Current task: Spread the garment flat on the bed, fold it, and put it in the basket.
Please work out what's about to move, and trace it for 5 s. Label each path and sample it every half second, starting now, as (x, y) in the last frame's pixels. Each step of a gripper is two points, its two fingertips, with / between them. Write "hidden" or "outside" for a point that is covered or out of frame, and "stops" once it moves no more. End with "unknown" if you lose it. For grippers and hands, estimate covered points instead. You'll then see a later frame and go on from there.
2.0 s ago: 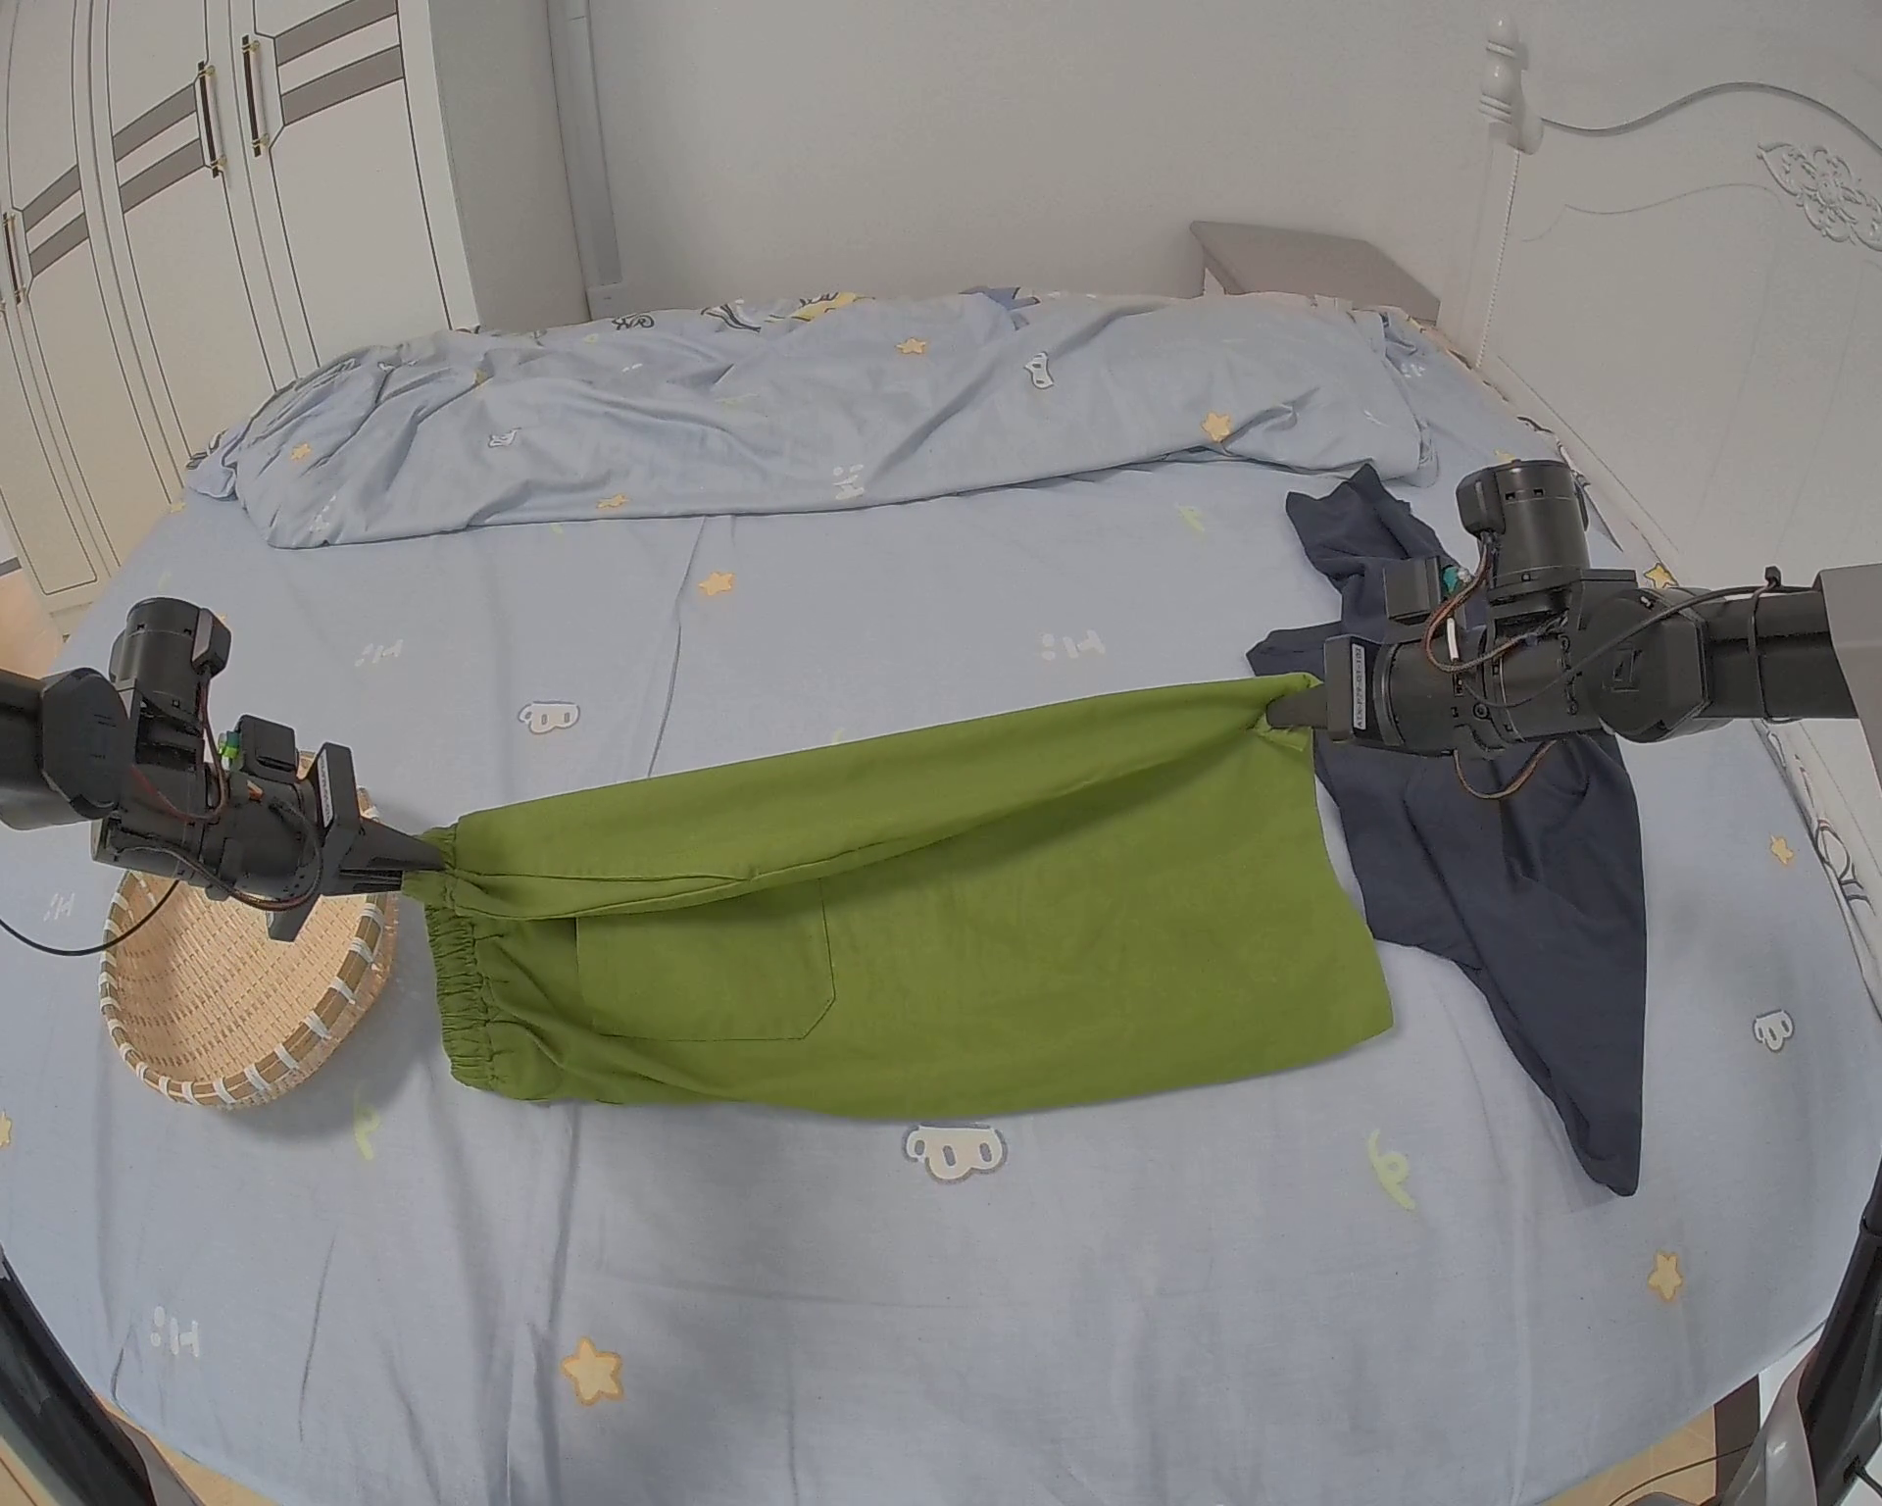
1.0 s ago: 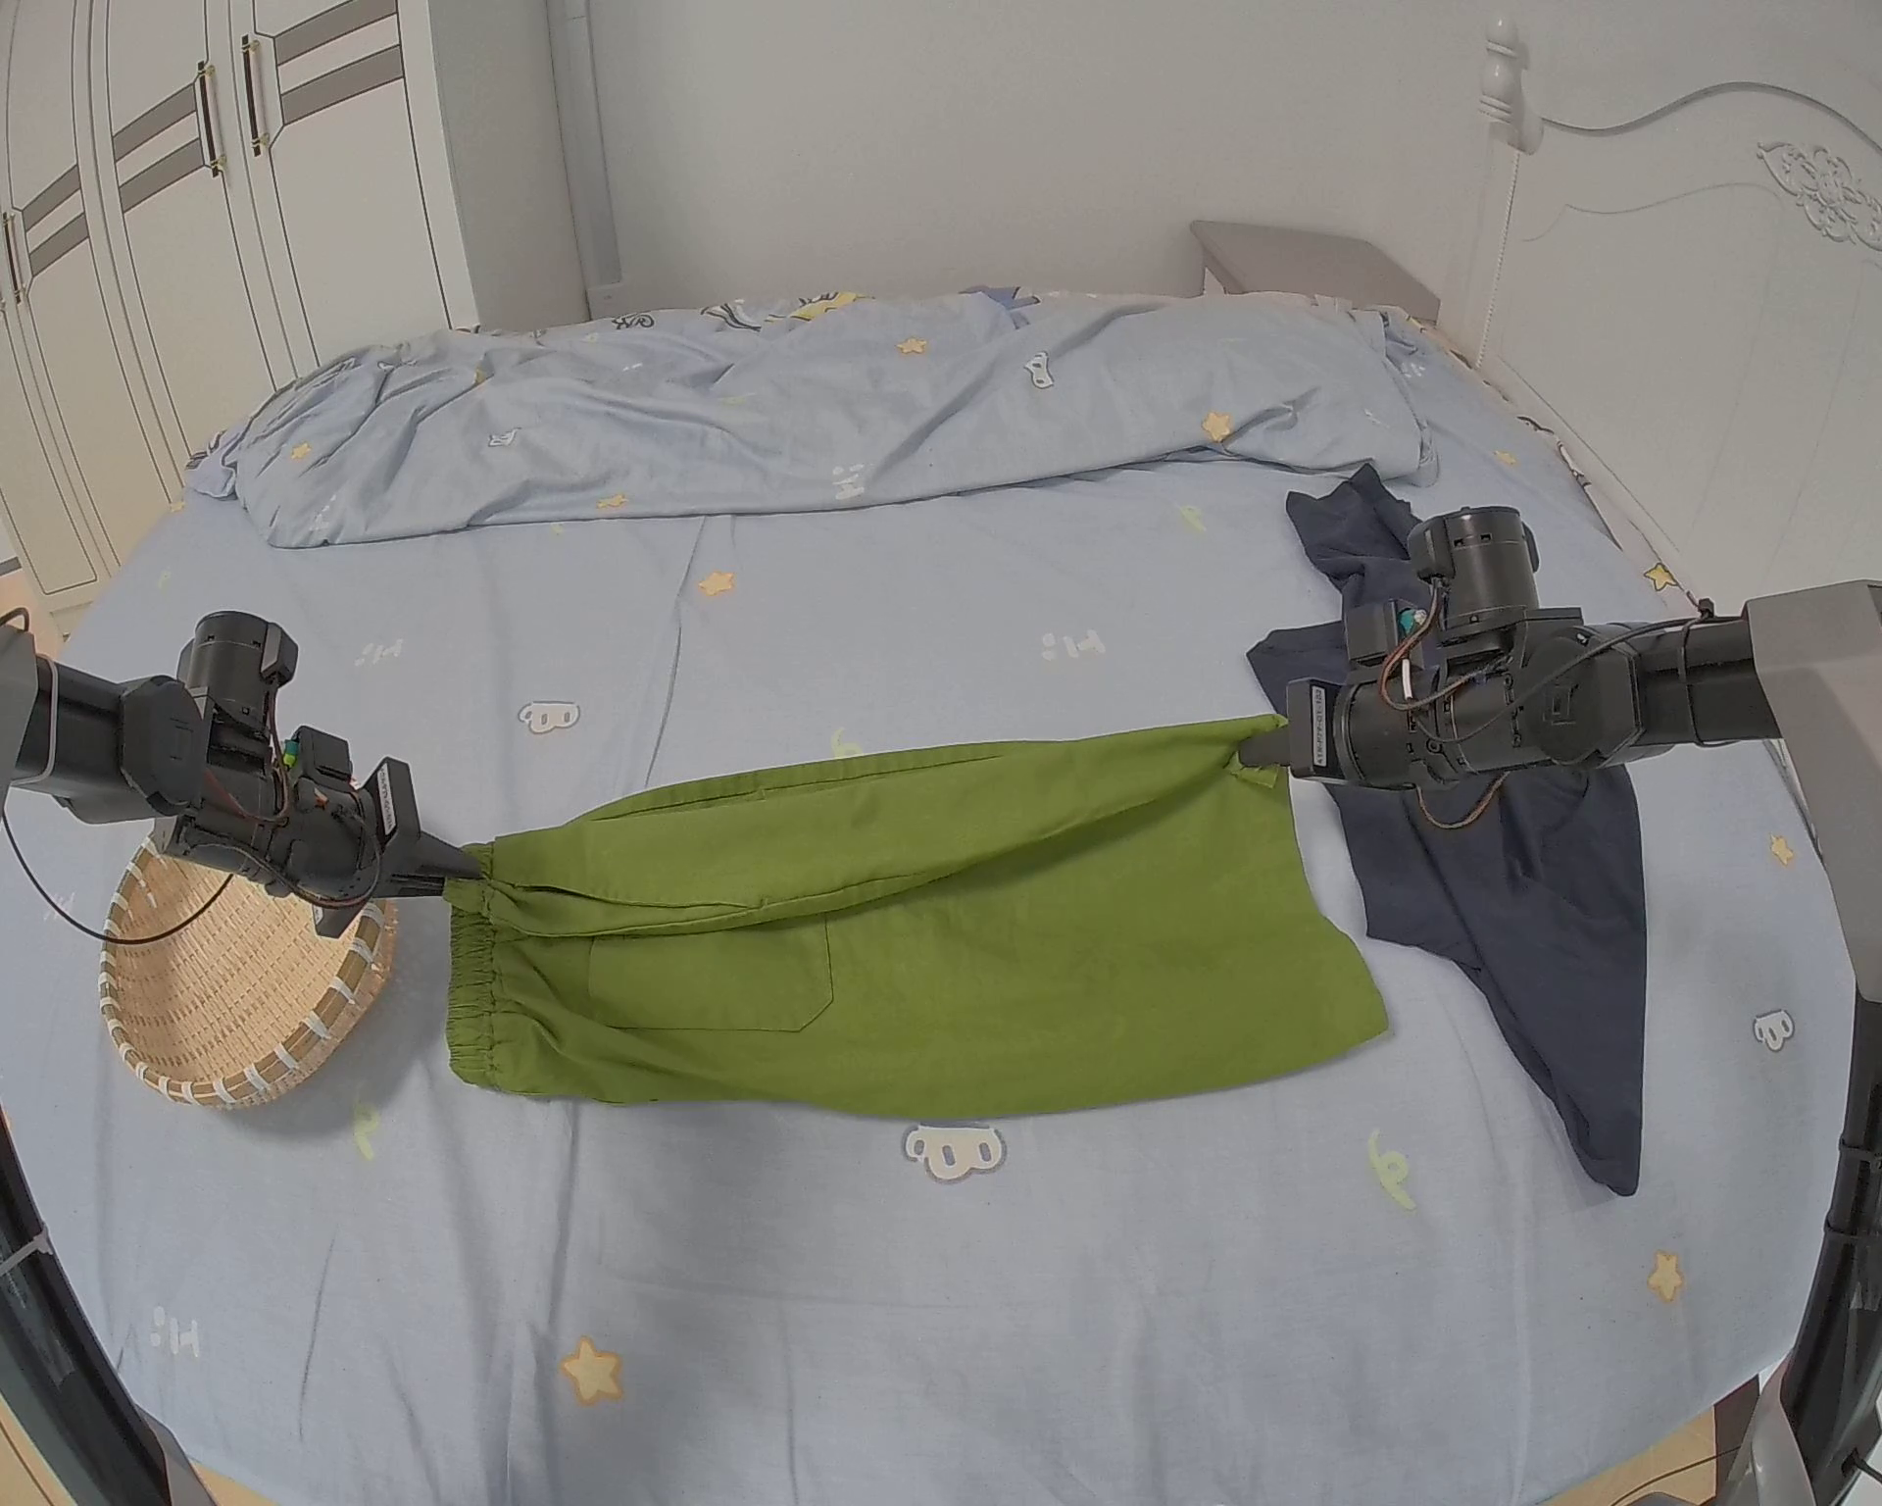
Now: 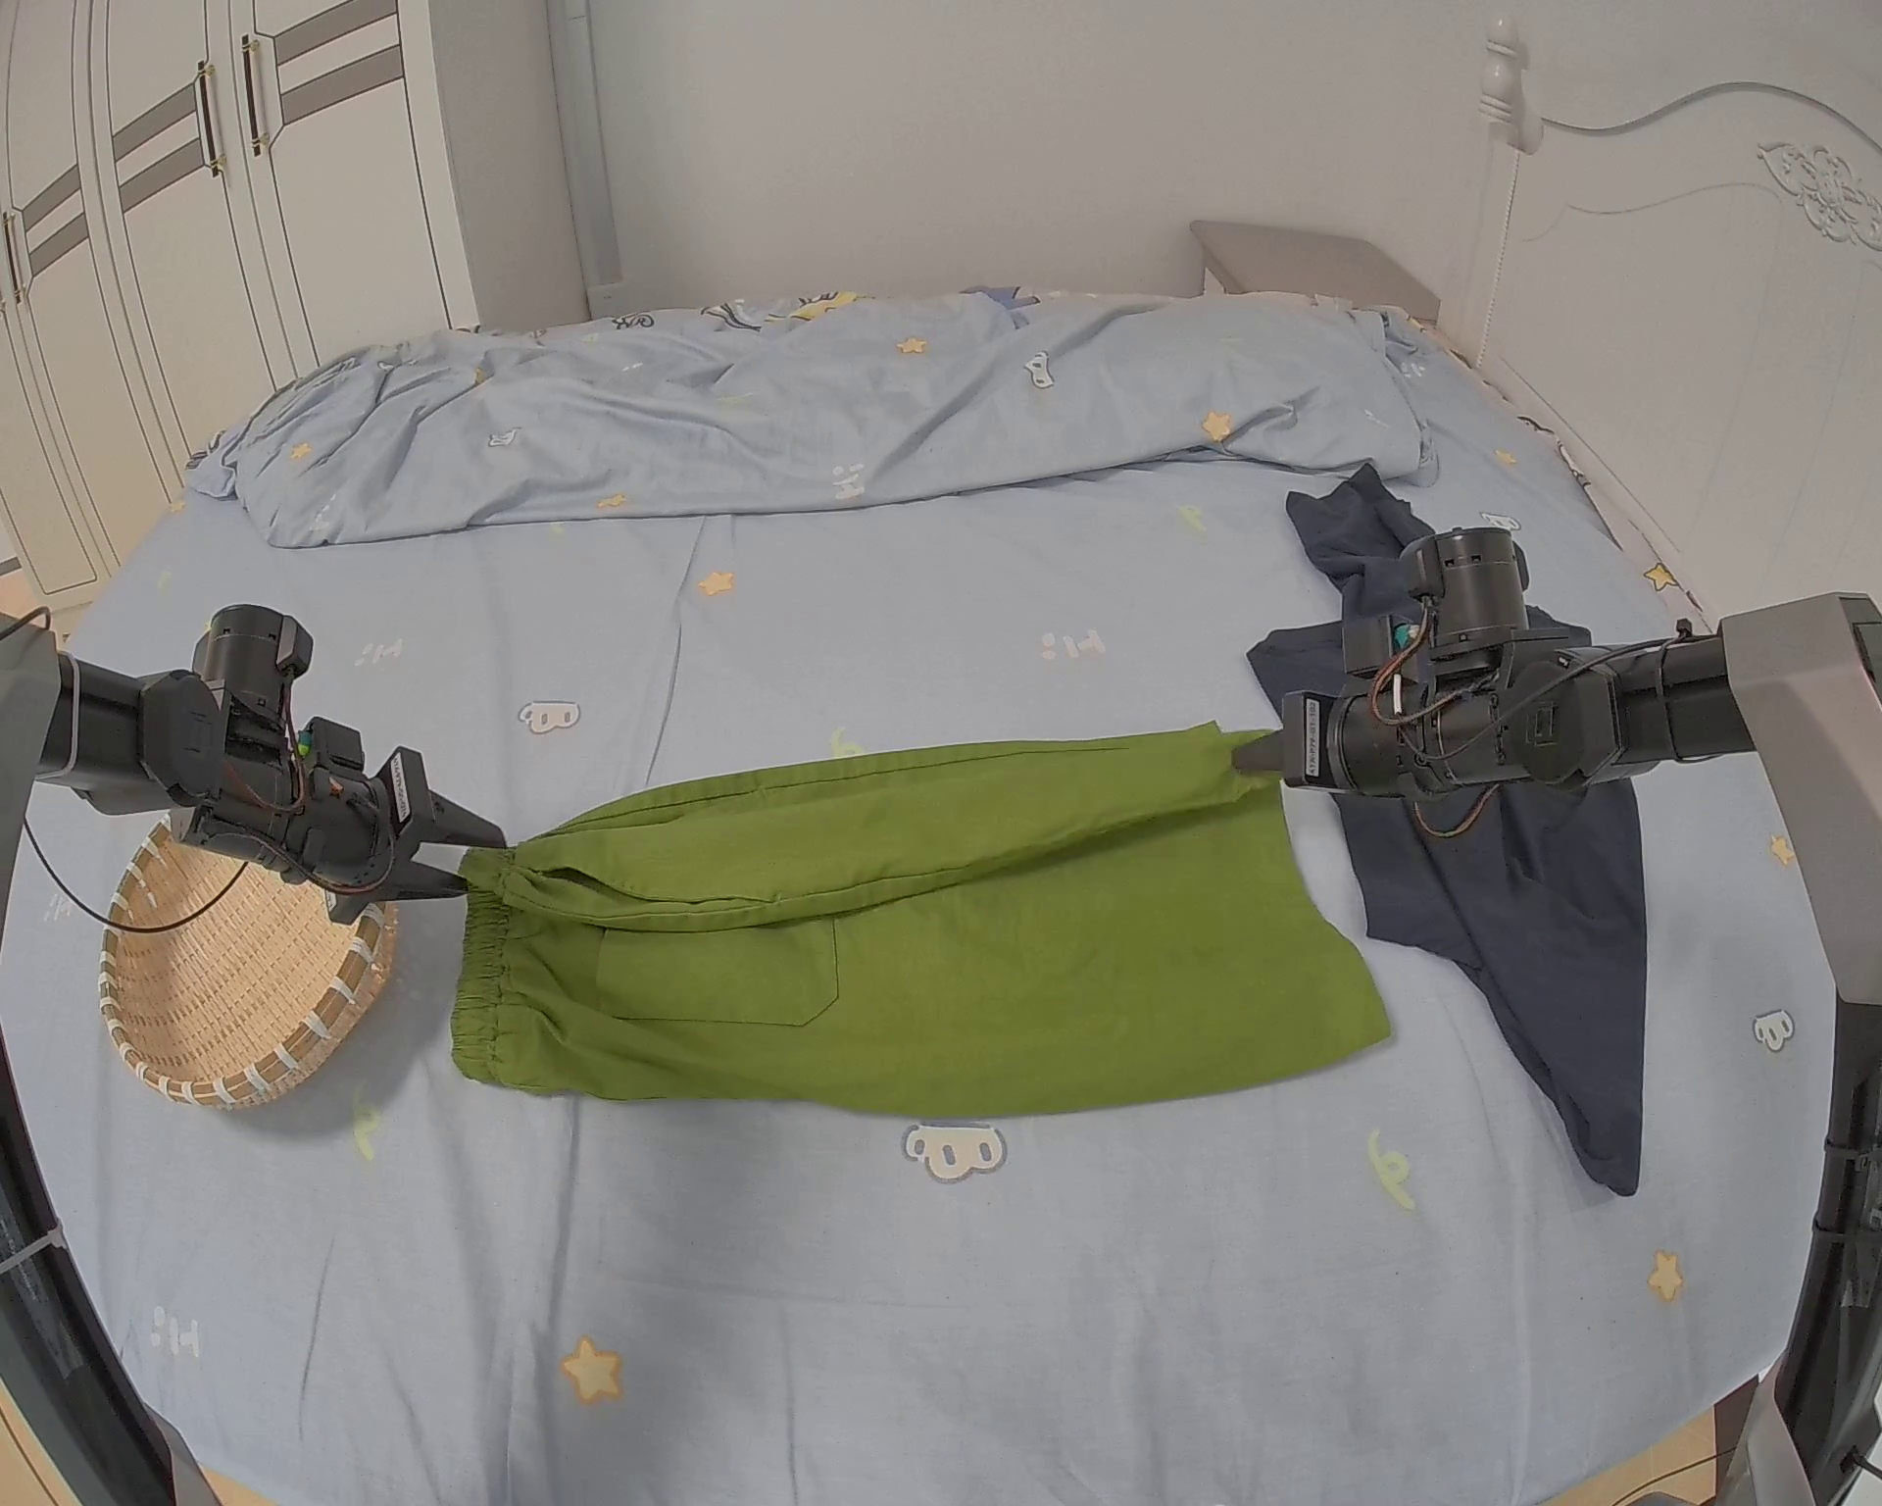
green shorts: (926, 926) (923, 926) (915, 924) (908, 921) (900, 918) (900, 918) (900, 918) (900, 917) (897, 913) (885, 907) (881, 906)
robot's left gripper: (467, 877)/(504, 840) (482, 891)/(567, 804) (522, 837)/(599, 742) (519, 808)/(593, 711) (493, 820)/(574, 716) (481, 948)/(569, 896) (476, 968)/(562, 915) (500, 956)/(579, 893) (527, 922)/(538, 913) (508, 881)/(519, 871) (503, 864)/(515, 854)
robot's right gripper: (1237, 759)/(1263, 762) (1195, 762)/(1296, 775) (1199, 758)/(1300, 773) (1228, 773)/(1328, 792) (1278, 784)/(1370, 817) (1304, 794)/(1392, 830) (1301, 807)/(1388, 843) (1300, 809)/(1388, 845) (1300, 809)/(1388, 844) (1286, 857)/(1375, 890) (1239, 927)/(1331, 954)

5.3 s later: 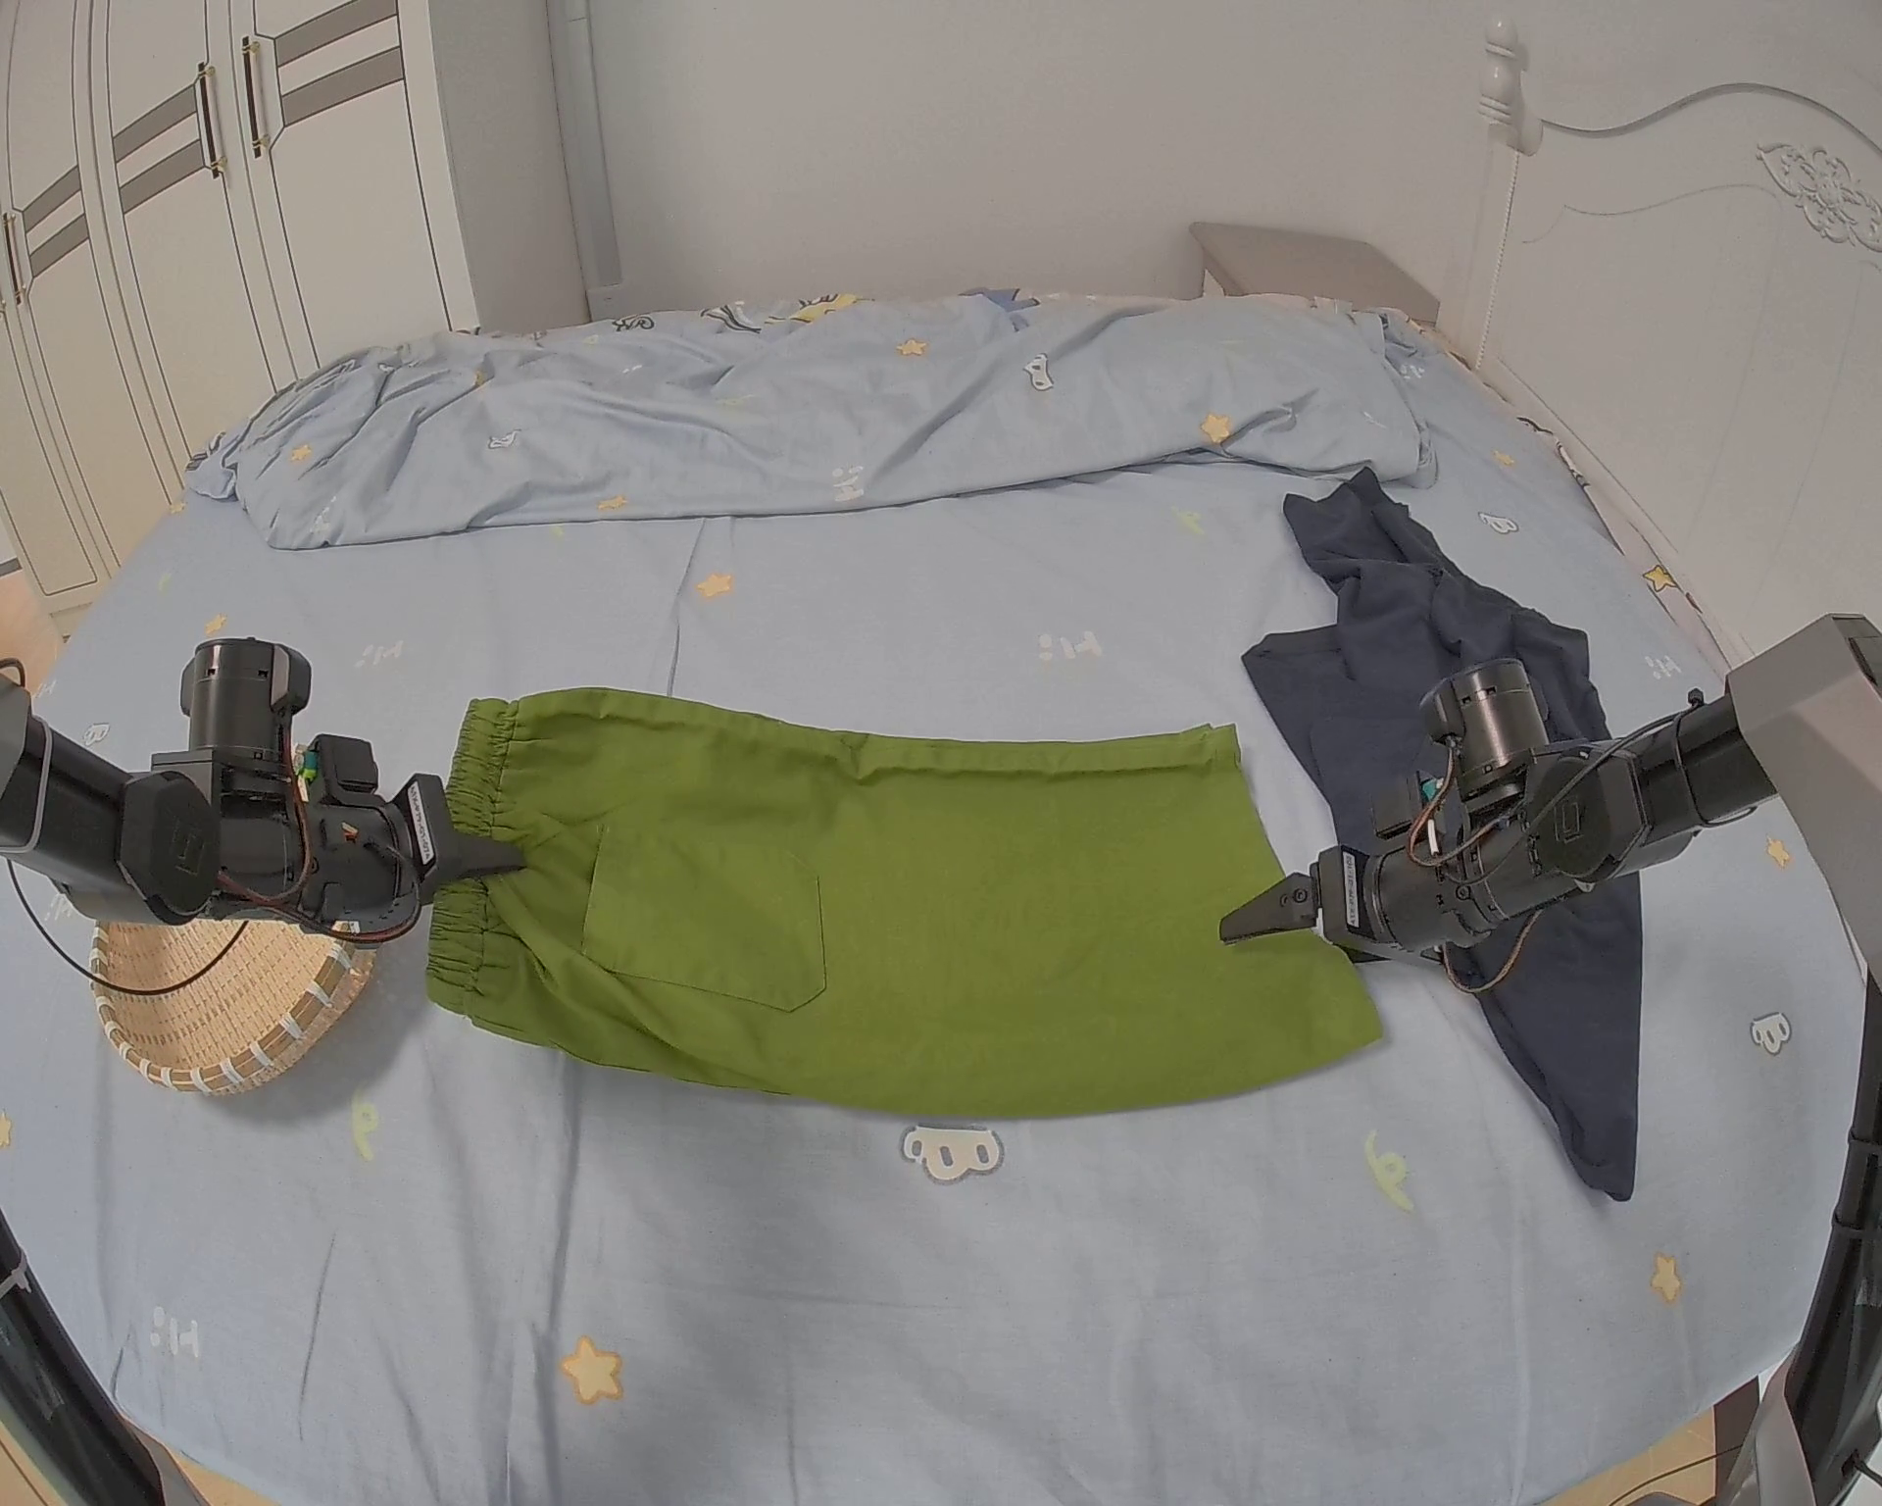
green shorts: (879, 906) (876, 906) (876, 906) (876, 906) (903, 1000) (893, 1144) (882, 1288) (806, 1277) (765, 1266) (770, 1257) (856, 1260)
robot's left gripper: (506, 867)/(518, 857) (504, 864)/(516, 854) (503, 864)/(515, 854) (502, 868)/(514, 857) (448, 962)/(461, 953) (411, 1171)/(425, 1167) (408, 1231)/(422, 1229) (346, 1175)/(359, 1172) (241, 1107)/(254, 1103) (362, 1084)/(382, 1080) (688, 1165)/(723, 1166)
robot's right gripper: (1219, 947)/(1314, 972) (1218, 953)/(1311, 977) (1256, 951)/(1292, 961) (1278, 937)/(1286, 940) (1350, 990)/(1359, 992) (1398, 1263)/(1407, 1262) (1365, 1353)/(1400, 1340) (1343, 1245)/(1443, 1220) (1395, 1085)/(1491, 1082) (1414, 1063)/(1508, 1064) (1419, 1070)/(1513, 1070)

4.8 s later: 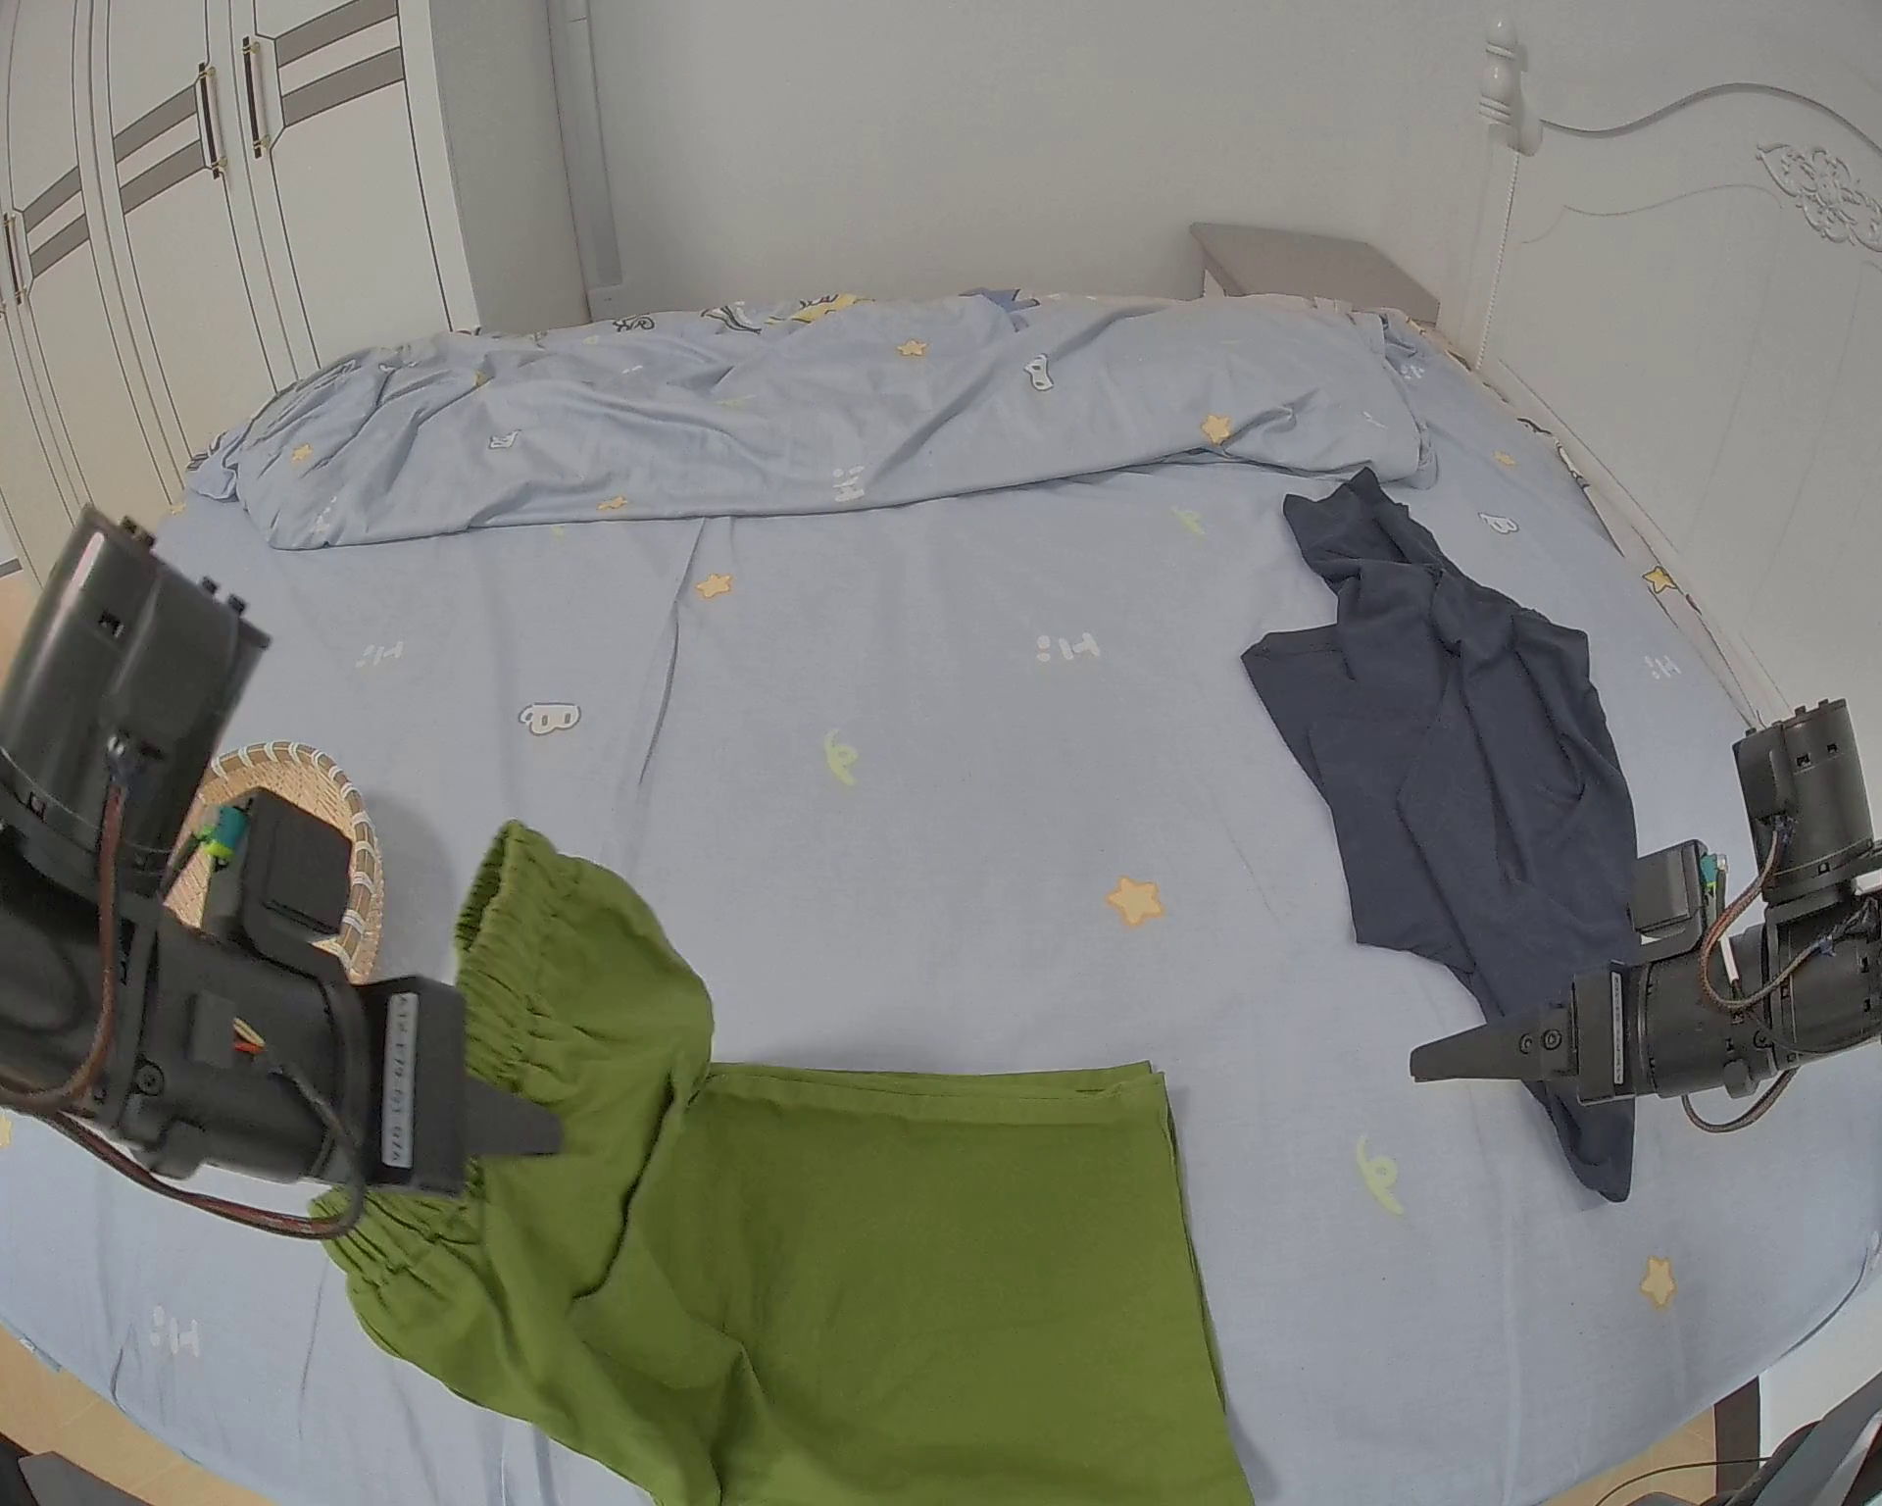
green shorts: (815, 1253) (917, 1271) (964, 1288) (982, 1294) (982, 1294) (986, 1295) (992, 1296) (997, 1297) (949, 1285) (863, 1264) (778, 1244)
robot's left gripper: (529, 1132)/(557, 1132) (899, 1204)/(938, 1204) (970, 1218)/(1172, 1199) (903, 1189)/(1135, 1127) (688, 1221)/(832, 1187) (671, 1272)/(779, 1248) (772, 1290)/(883, 1261) (838, 1304)/(952, 1261) (860, 1288)/(871, 1284) (691, 1239)/(701, 1232) (640, 1178)/(650, 1172)
robot's right gripper: (1418, 1065)/(1512, 1066) (1418, 1081)/(1513, 1080) (1411, 1107)/(1507, 1101) (1402, 1120)/(1499, 1113) (1406, 1076)/(1501, 1068) (1419, 1033)/(1511, 1026) (1423, 1039)/(1515, 1031) (1421, 1040)/(1512, 1031) (1419, 1046)/(1510, 1035) (1430, 1035)/(1518, 1022) (1418, 1062)/(1506, 1040)

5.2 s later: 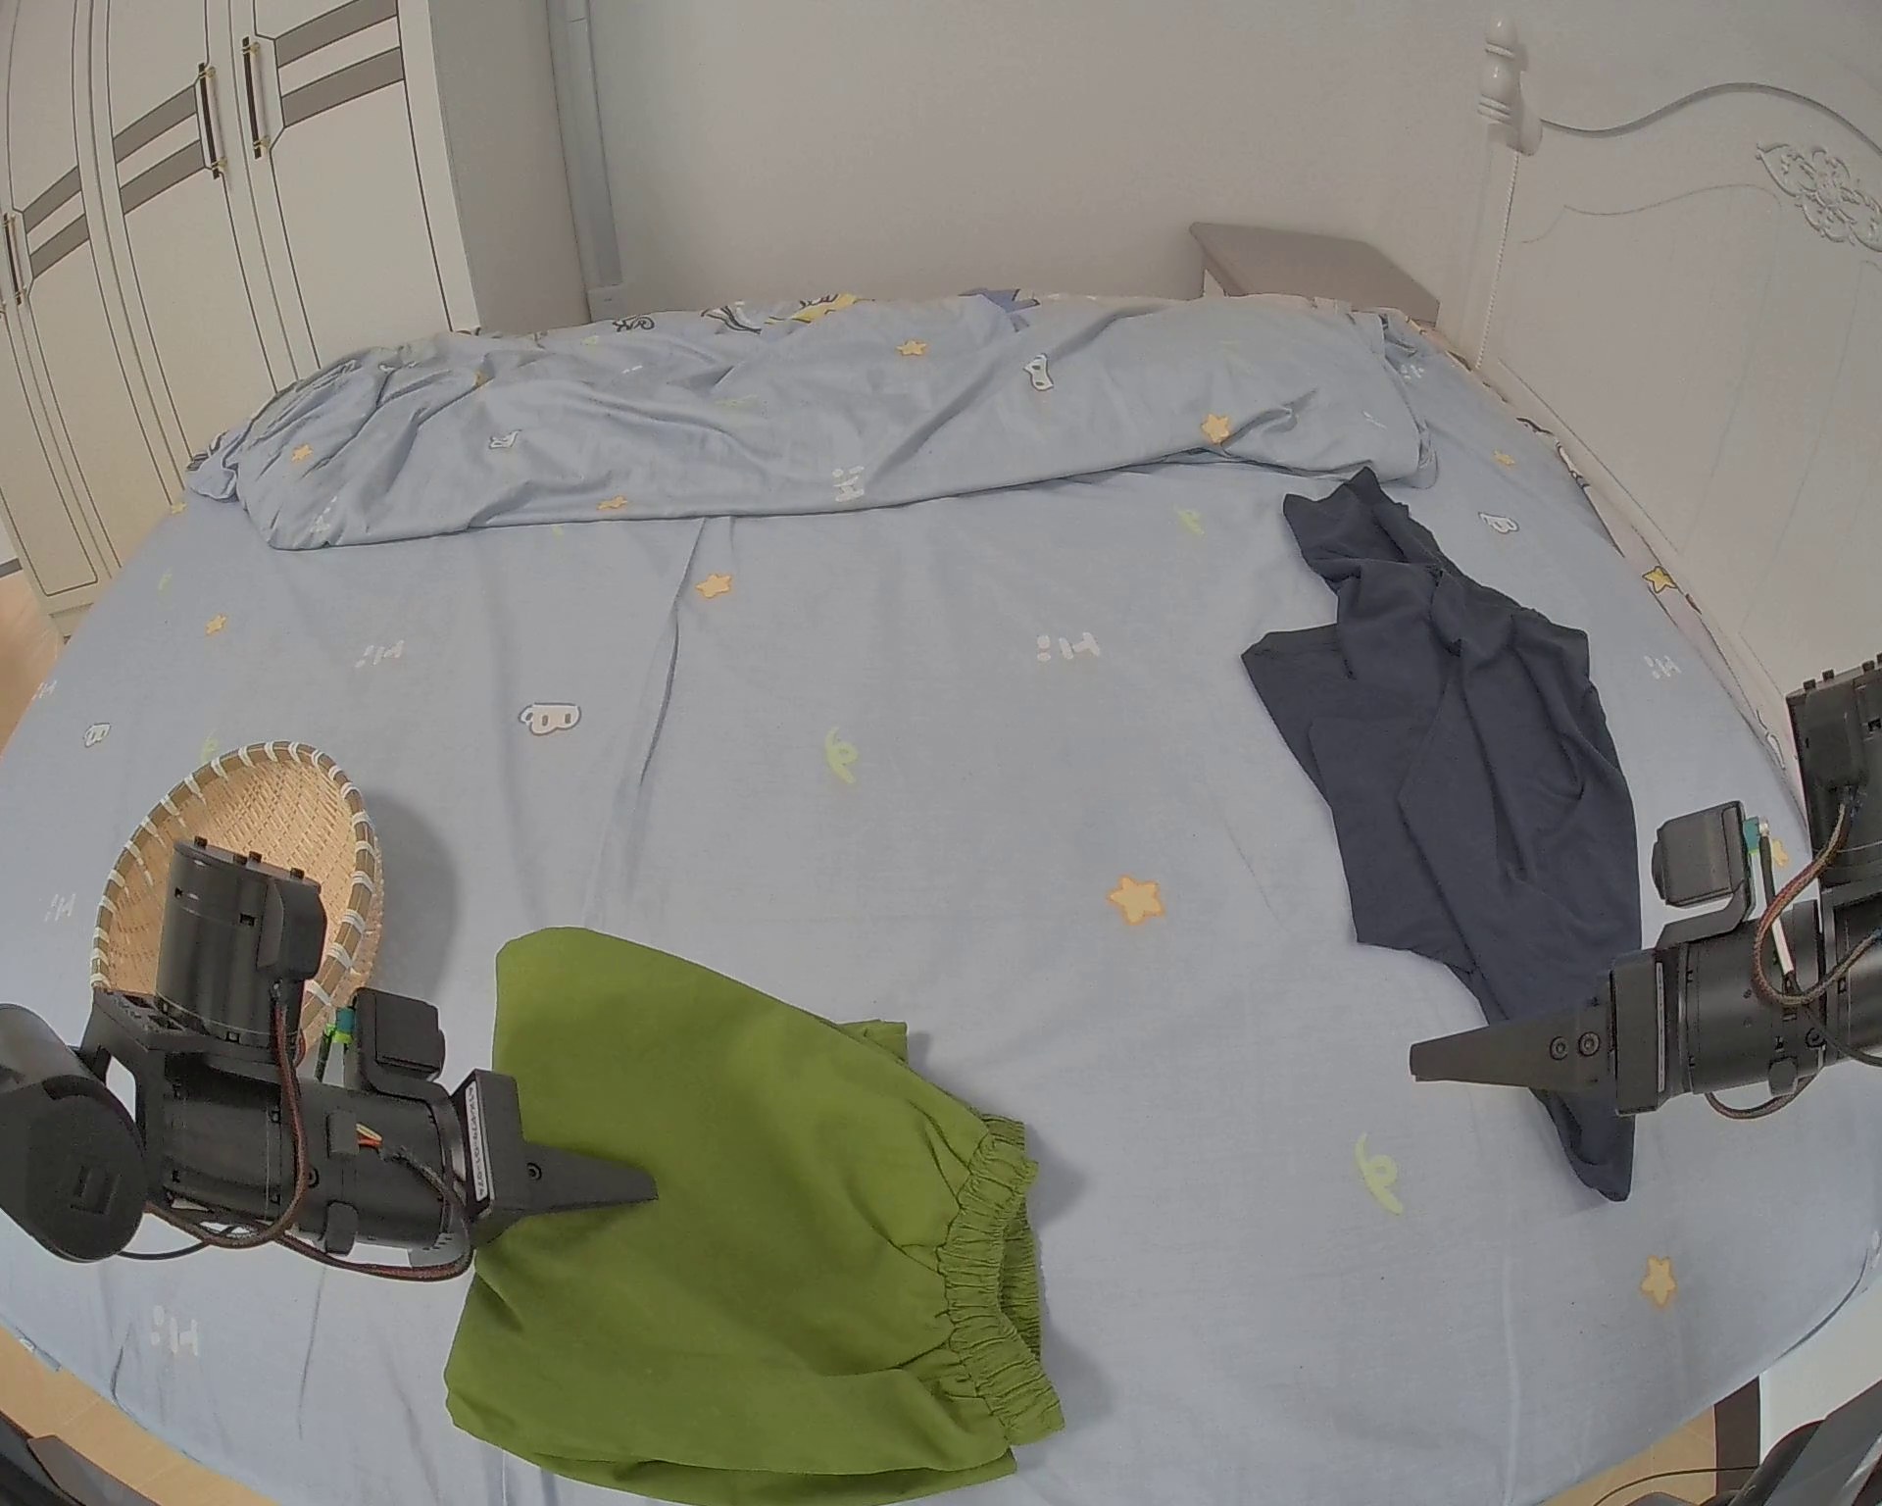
green shorts: (744, 1235) (764, 1250) (784, 1267) (765, 1241) (726, 1183) (565, 894) (467, 791) (464, 888) (458, 964) (442, 958) (431, 954)
round woven basket: (238, 918) (276, 918) (379, 930) (419, 943) (438, 953) (438, 953) (438, 953) (443, 958) (445, 961) (437, 958) (430, 952)
robot's left gripper: (640, 1188)/(650, 1182) (661, 1209)/(672, 1204) (681, 1236)/(692, 1232) (716, 1267)/(728, 1266) (679, 1142)/(696, 1147) (524, 856)/(540, 860) (376, 650)/(388, 649) (334, 767)/(345, 764) (346, 951)/(356, 948) (369, 961)/(379, 957) (315, 938)/(417, 898)

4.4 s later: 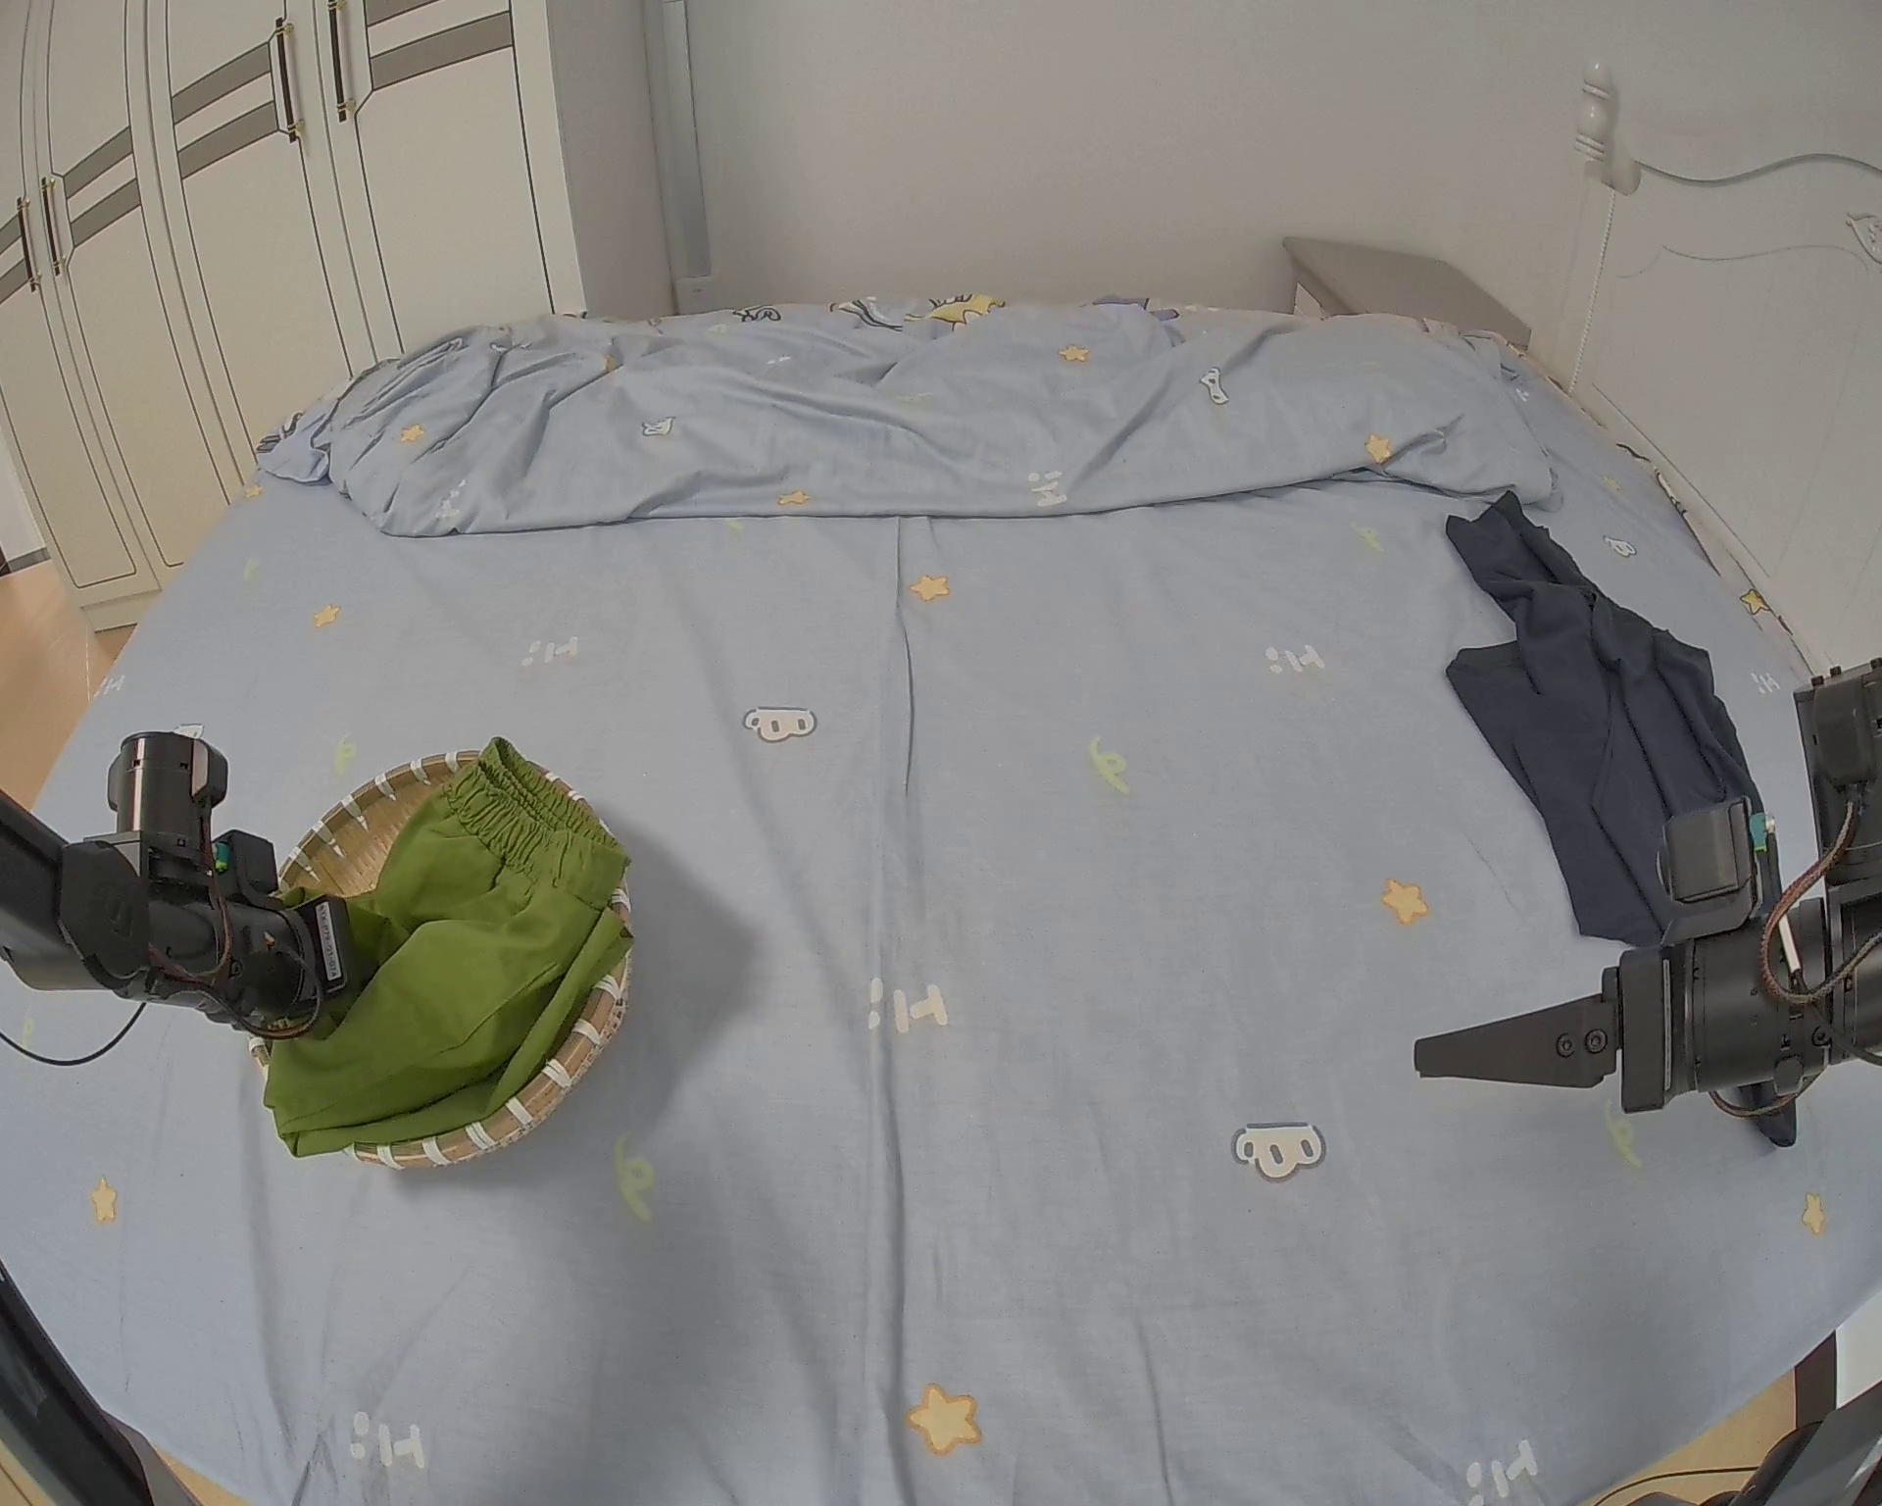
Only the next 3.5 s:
robot's left gripper: (367, 972)/(377, 968) (332, 952)/(415, 919) (247, 837)/(356, 792) (194, 846)/(299, 810) outside/(39, 1137) (72, 1291)/(176, 1333) (95, 1277)/(231, 1350) (100, 1280)/(237, 1352)
robot's right gripper: (1422, 1058)/(1509, 1036) (1427, 1053)/(1514, 1031) (1442, 1033)/(1526, 1014) (1532, 1058)/(1605, 998) (1733, 1199)/(1792, 1088) (1723, 1332)/(1806, 1219) (1743, 1259)/(1849, 1184) (1730, 1276)/(1834, 1210)

